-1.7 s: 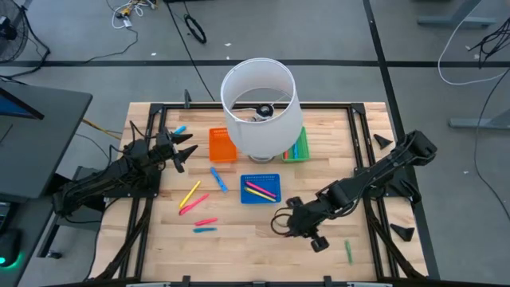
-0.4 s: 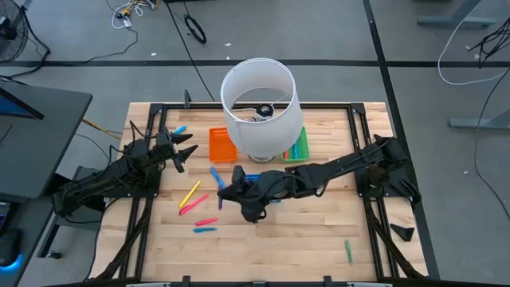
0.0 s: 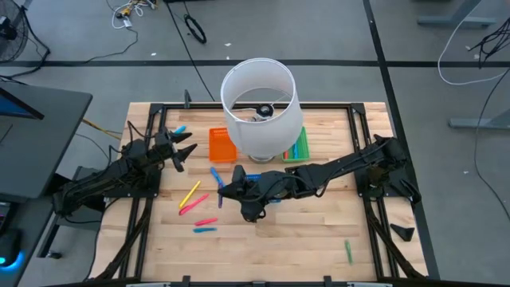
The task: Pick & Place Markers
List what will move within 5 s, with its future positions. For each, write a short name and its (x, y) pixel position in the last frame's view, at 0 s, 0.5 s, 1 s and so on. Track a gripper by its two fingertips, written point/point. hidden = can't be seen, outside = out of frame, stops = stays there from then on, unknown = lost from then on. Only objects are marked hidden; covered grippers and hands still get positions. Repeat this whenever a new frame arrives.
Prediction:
purple marker: (220, 196) (219, 192) (220, 191) (220, 188) (220, 184) (221, 182) (221, 185) (221, 187) stops
robot's left gripper: (193, 133)/(197, 144) (196, 143)/(194, 152) (183, 141)/(176, 142) (180, 146)/(175, 140) (192, 164)/(192, 160) (206, 184)/(207, 181) (222, 195)/(223, 192) (226, 197)/(227, 195) stops
robot's right gripper: (220, 193)/(220, 192) (219, 189)/(219, 188) (220, 189)/(219, 188) (220, 185)/(219, 184) (219, 180)/(219, 179) (220, 178)/(220, 177) (221, 183)/(220, 182) (221, 184)/(220, 184) (221, 184)/(220, 183) (229, 192)/(228, 191) (254, 200)/(253, 196)

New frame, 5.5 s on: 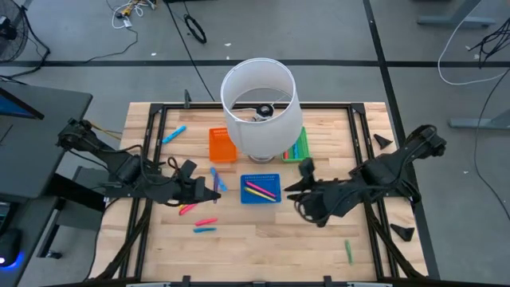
purple marker: (216, 187) (204, 184) hidden hidden hidden hidden hidden hidden hidden hidden (233, 147)
robot's left gripper: (219, 196)/(220, 196) (203, 194)/(205, 193) (197, 176)/(199, 176) (200, 165)/(201, 166) (204, 155)/(206, 155) (211, 144)/(213, 144) (222, 147)/(223, 146) (221, 148)/(223, 147) (220, 148)/(225, 145) (223, 149)/(228, 145) (225, 148)/(229, 145)
robot's right gripper: (288, 196)/(286, 190) (306, 184)/(304, 178) (307, 184)/(306, 178) (309, 183)/(308, 177) (309, 182)/(308, 176) (308, 177)/(307, 171) (309, 176)/(308, 170) (309, 174)/(307, 168) (309, 174)/(307, 169) (309, 175)/(308, 169) (316, 185)/(318, 180)

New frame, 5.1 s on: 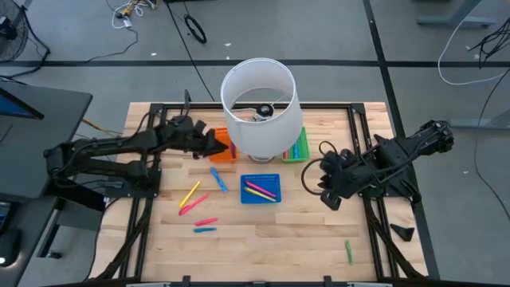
robot's left gripper: (225, 151)/(229, 148) (230, 160)/(232, 159) (228, 175)/(229, 175) (226, 183)/(228, 184) (227, 182)/(228, 183) (227, 180)/(229, 181) (227, 180)/(229, 180) (227, 179)/(229, 180) stops
robot's right gripper: (319, 185)/(321, 180) (327, 192)/(335, 187) (324, 216)/(334, 211) (310, 238)/(320, 235) (329, 254)/(339, 252) (342, 252)/(352, 250) (341, 252)/(351, 250) (345, 254)/(346, 253) (341, 252)/(342, 252) (335, 251)/(339, 250) (337, 254)/(346, 252)

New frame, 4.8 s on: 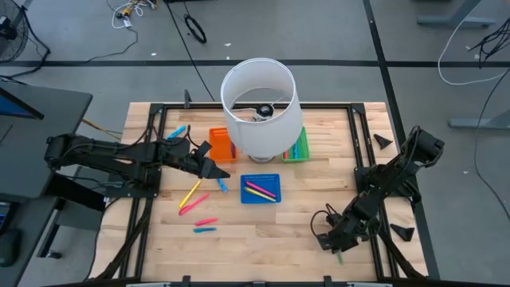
green marker: (339, 253) (339, 253) (340, 254) (333, 249) (327, 244) (306, 232) (286, 219) (272, 211) (263, 206) (259, 197) (259, 195)
robot's left gripper: (228, 176)/(230, 176) (228, 176)/(230, 176) (228, 175)/(231, 175) (229, 174)/(231, 174) (229, 174)/(231, 174) (229, 174)/(231, 174) (229, 174)/(231, 175) (229, 175)/(231, 175) (229, 189)/(227, 193) (228, 190)/(225, 198) (239, 195)/(238, 206)
robot's right gripper: (334, 254)/(342, 252) (339, 256)/(347, 254) (338, 258)/(345, 257) (341, 258)/(341, 258) (327, 251)/(327, 250) (301, 241)/(301, 241) (280, 225)/(280, 225) (271, 223)/(271, 223) (261, 214)/(261, 213) (256, 202)/(256, 202) (255, 198)/(255, 198)

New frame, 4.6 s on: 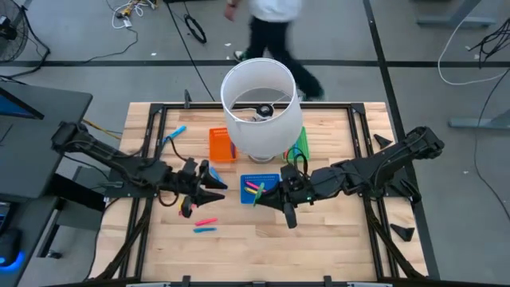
green marker: (258, 195) (259, 195) (259, 195) (260, 196) (259, 196) (257, 197) (257, 196) (253, 196) (233, 214) (226, 208) (209, 189)
robot's left gripper: (228, 188)/(225, 198) (244, 196)/(242, 208) (258, 201)/(258, 212) (258, 201)/(258, 208) (258, 204)/(258, 208) (258, 204)/(258, 209) (258, 205)/(258, 208) (254, 210)/(254, 212) (233, 225)/(234, 225) (228, 216)/(229, 216) (211, 197)/(212, 197)
robot's right gripper: (256, 201)/(256, 200) (255, 198)/(255, 198) (257, 202)/(257, 201) (257, 203)/(257, 202) (257, 203)/(257, 202) (254, 203)/(254, 202) (256, 204)/(256, 200) (282, 199)/(282, 193) (285, 197)/(285, 191) (286, 197)/(285, 190) (282, 190)/(282, 183)

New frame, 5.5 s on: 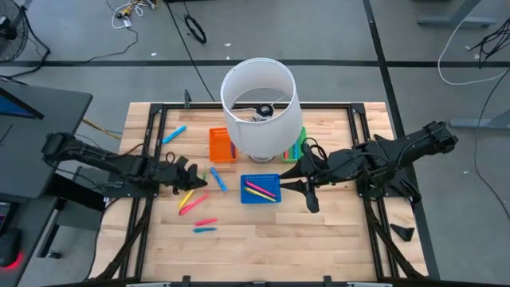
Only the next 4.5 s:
green marker: (204, 179) (203, 161) (206, 147) (215, 142) (220, 144) (221, 144) (225, 146) stops
robot's left gripper: (207, 184)/(208, 183) (208, 164)/(209, 163) (208, 153)/(209, 152) (221, 144)/(222, 143) (221, 148)/(222, 147) (219, 148)/(223, 145) (221, 147)/(225, 144) (222, 146)/(226, 143) (224, 144)/(227, 141) (225, 169)/(227, 167)

